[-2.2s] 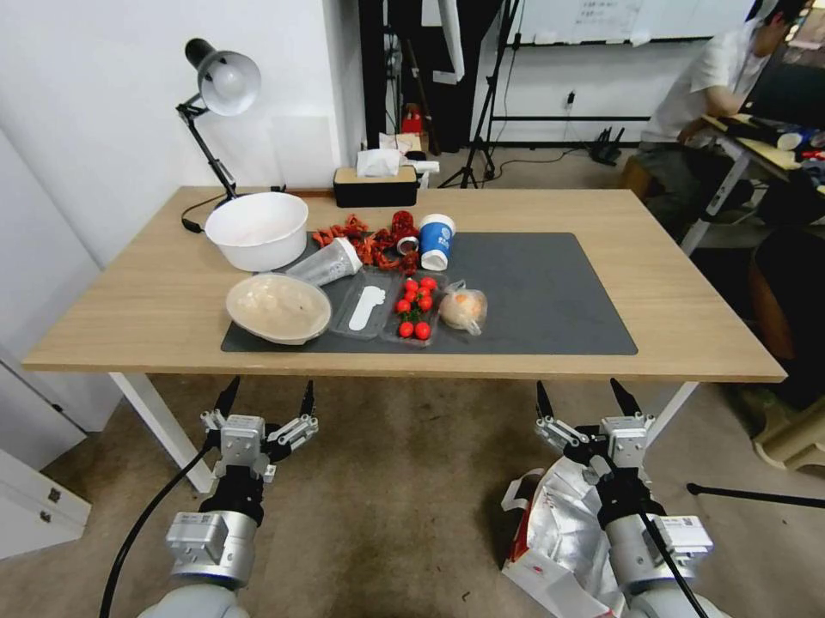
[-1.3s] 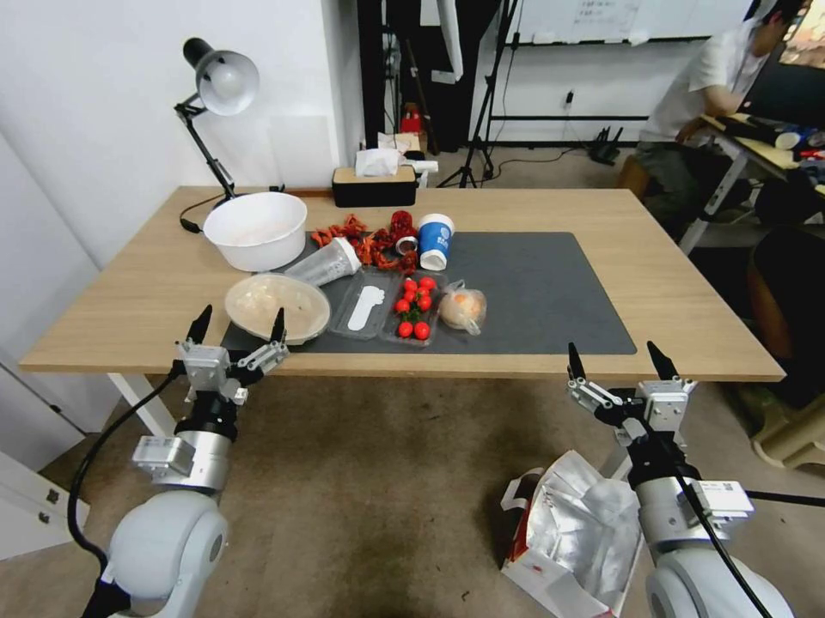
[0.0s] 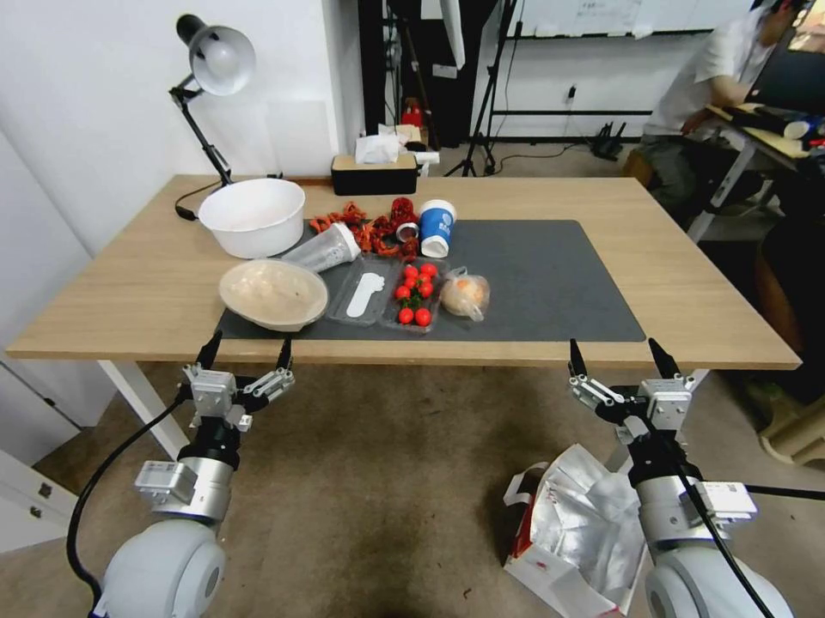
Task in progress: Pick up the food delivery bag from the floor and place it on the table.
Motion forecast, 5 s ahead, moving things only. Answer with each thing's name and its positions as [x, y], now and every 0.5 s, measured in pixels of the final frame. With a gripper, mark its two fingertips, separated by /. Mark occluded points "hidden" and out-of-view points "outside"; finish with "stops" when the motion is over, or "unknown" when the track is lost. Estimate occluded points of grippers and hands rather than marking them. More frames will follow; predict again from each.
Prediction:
white and red food delivery bag: [576, 538] [577, 536] [579, 532] [581, 529] [583, 526] [586, 524] [591, 521] [596, 518] [600, 515] [605, 512] [609, 508]

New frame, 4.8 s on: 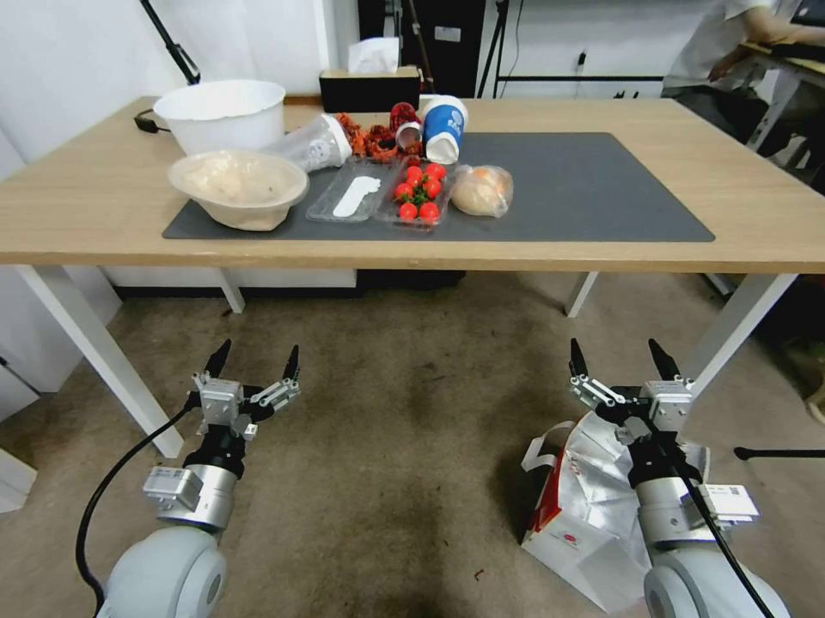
white and red food delivery bag: [607, 510] [611, 506] [615, 502] [619, 498] [623, 494] [627, 491] stops
robot's left gripper: [232, 340]/[298, 346] [232, 340]/[297, 345] [233, 340]/[297, 346] [234, 341]/[298, 347] [233, 341]/[297, 347] [233, 340]/[297, 345] [233, 340]/[297, 346] [221, 330]/[288, 334] [218, 340]/[284, 342] [209, 343]/[276, 345] [208, 344]/[275, 345]
robot's right gripper: [650, 341]/[575, 341] [651, 343]/[576, 342] [650, 345]/[576, 344] [654, 345]/[579, 344] [654, 346]/[580, 344] [655, 347]/[581, 345] [654, 346]/[581, 343] [684, 351]/[604, 344] [782, 389]/[687, 374] [796, 454]/[708, 429] [772, 503]/[692, 472]

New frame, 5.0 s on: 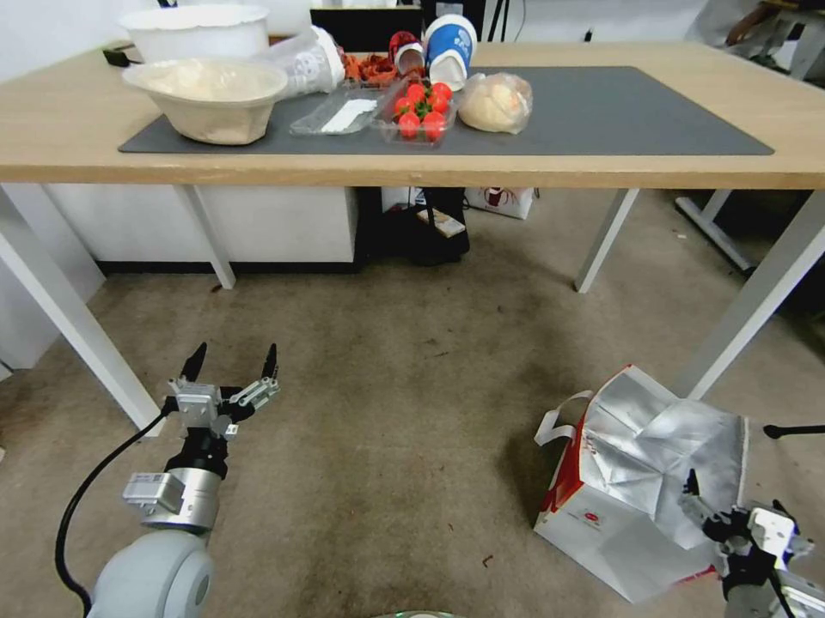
white and red food delivery bag: [632, 487] [632, 487] [632, 487] [629, 484] [614, 457] [546, 433] [502, 453] [494, 477] [498, 484] [501, 488] [503, 489]
robot's left gripper: [208, 344]/[275, 345] [207, 344]/[274, 345] [206, 344]/[274, 344] [206, 346]/[273, 347] [202, 345]/[269, 345] [195, 341]/[262, 340] [191, 336]/[258, 335] [189, 332]/[256, 330] [192, 331]/[258, 330] [195, 334]/[261, 335] [195, 337]/[261, 338]
robot's right gripper: [772, 503]/[692, 472] [746, 523]/[675, 492] [723, 509]/[684, 492] [704, 499]/[704, 499] [682, 455]/[682, 455] [597, 383]/[597, 383] [561, 387]/[561, 388] [565, 386]/[565, 387] [587, 402]/[587, 403] stops

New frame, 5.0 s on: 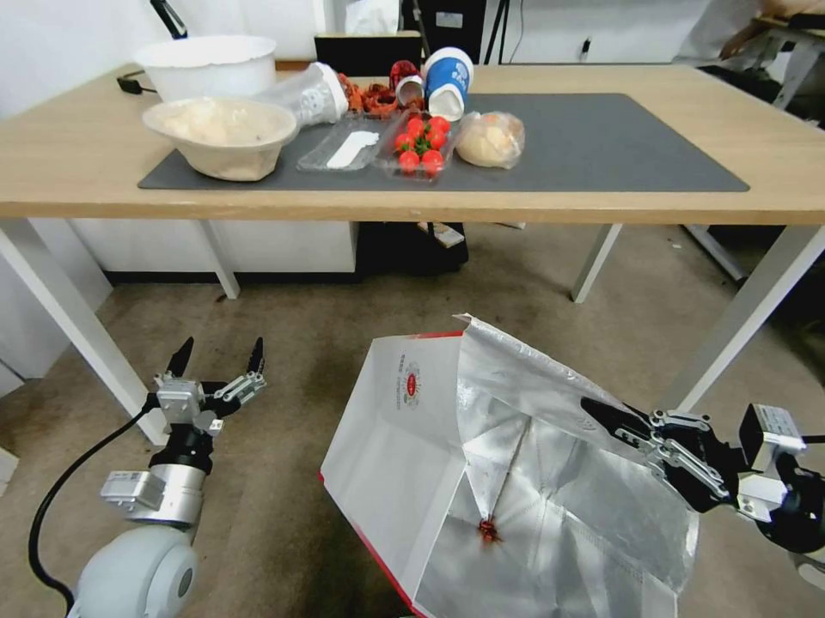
robot's left gripper: [195, 337]/[261, 338] [194, 341]/[262, 342] [196, 344]/[264, 346] [196, 345]/[264, 348] stops

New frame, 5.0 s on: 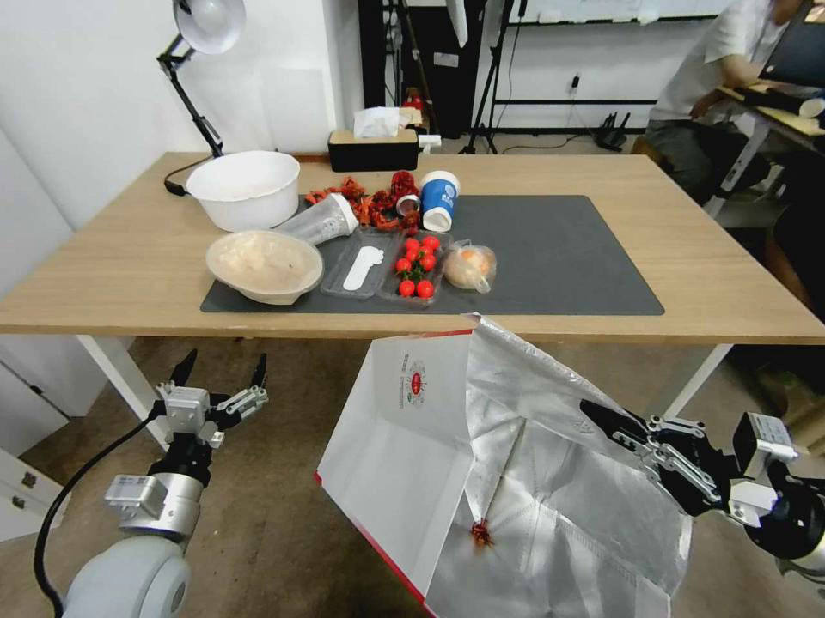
white and red food delivery bag: [499, 485] [499, 485] [500, 485] [500, 485] [500, 485] [500, 484] [501, 482] [502, 454] [528, 332] [593, 258] [615, 252]
robot's right gripper: [588, 408]/[588, 408] [589, 407]/[589, 407] [590, 406]/[590, 407] [591, 406]/[590, 407] [591, 406]/[591, 406] [591, 405]/[591, 406] [590, 404]/[590, 405] [590, 397]/[590, 397] [640, 276]/[640, 276] [709, 229]/[709, 229] [730, 230]/[730, 230]

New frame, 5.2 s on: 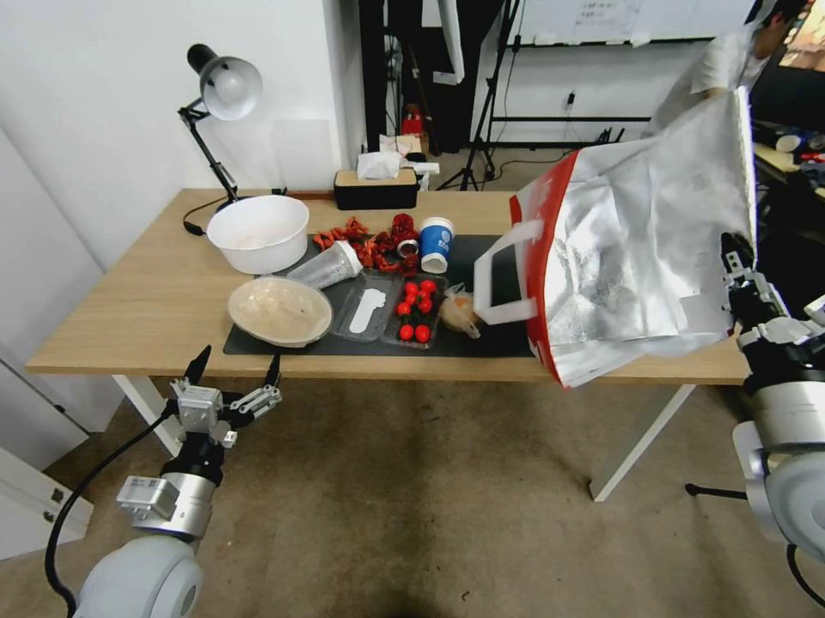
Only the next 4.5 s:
white and red food delivery bag: [624, 250] [632, 238] [614, 236] [597, 235] stops
robot's right gripper: [730, 238]/[729, 238] [732, 249]/[731, 248] [747, 249]/[728, 232] [757, 259]/[719, 230] [751, 280]/[682, 274] [700, 338]/[634, 338] [682, 362]/[617, 362] stops

